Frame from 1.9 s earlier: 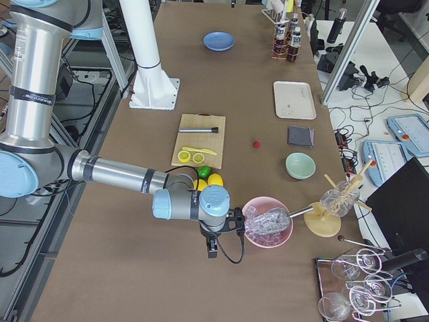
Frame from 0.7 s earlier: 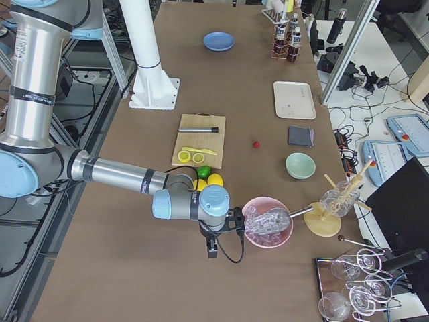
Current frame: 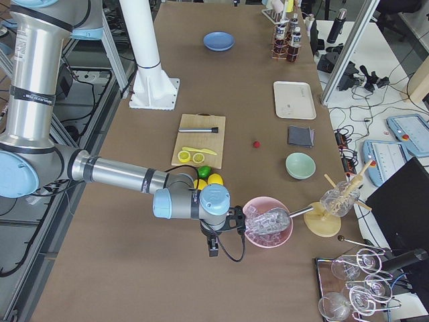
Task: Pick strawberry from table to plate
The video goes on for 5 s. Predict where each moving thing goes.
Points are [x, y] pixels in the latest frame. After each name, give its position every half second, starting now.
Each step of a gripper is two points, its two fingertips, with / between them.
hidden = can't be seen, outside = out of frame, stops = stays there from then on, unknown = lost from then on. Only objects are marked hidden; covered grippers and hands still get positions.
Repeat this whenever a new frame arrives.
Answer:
blue plate: [219, 41] [219, 41] [219, 41] [219, 42] [220, 43] [224, 48] [234, 63] [244, 77] [243, 85] [240, 92] [237, 97]
robot's left gripper: [236, 5]/[234, 8] [238, 6]/[235, 8] [234, 20]/[232, 23] [227, 34]/[224, 37] [225, 39]/[224, 40] [228, 41]/[227, 41] [244, 48]/[244, 49] [247, 67]/[247, 68] [239, 82]/[240, 83] [242, 72]/[242, 73] [250, 28]/[248, 31]
robot's right gripper: [210, 226]/[212, 250] [210, 225]/[212, 249] [210, 225]/[212, 249] [210, 225]/[212, 249] [211, 221]/[214, 245] [219, 200]/[223, 222] [233, 177]/[237, 197] [246, 149]/[247, 165] [252, 131]/[251, 145] [256, 130]/[255, 143] [259, 134]/[258, 148]

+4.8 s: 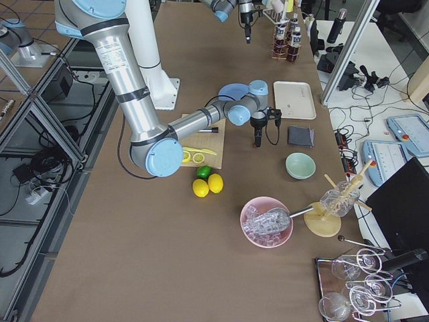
red strawberry: [256, 144] [256, 144] [256, 144] [256, 144] hidden hidden hidden hidden [258, 119] [247, 109] [236, 100]
robot's left gripper: [248, 44]/[248, 47] [252, 4]/[248, 9] outside outside outside outside outside outside outside stops
robot's right gripper: [258, 133]/[258, 146] [257, 136]/[257, 149] [253, 140]/[253, 149] [252, 141]/[252, 148] [255, 141]/[255, 149] [256, 141]/[256, 148] [257, 142]/[257, 148] [258, 136]/[258, 141] [260, 117]/[259, 121] [247, 96]/[244, 100] [237, 97]/[234, 100]

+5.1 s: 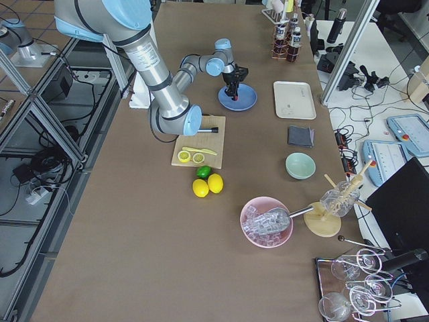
robot's right gripper: [236, 97]/[234, 100] [235, 97]/[233, 100] [236, 96]/[233, 100] [242, 87]/[235, 96] [252, 84]/[247, 93] [263, 111]/[263, 123] [259, 154]/[264, 170] [243, 202]/[249, 224] [224, 231]/[229, 256] [221, 235]/[225, 260] [220, 235]/[224, 260]

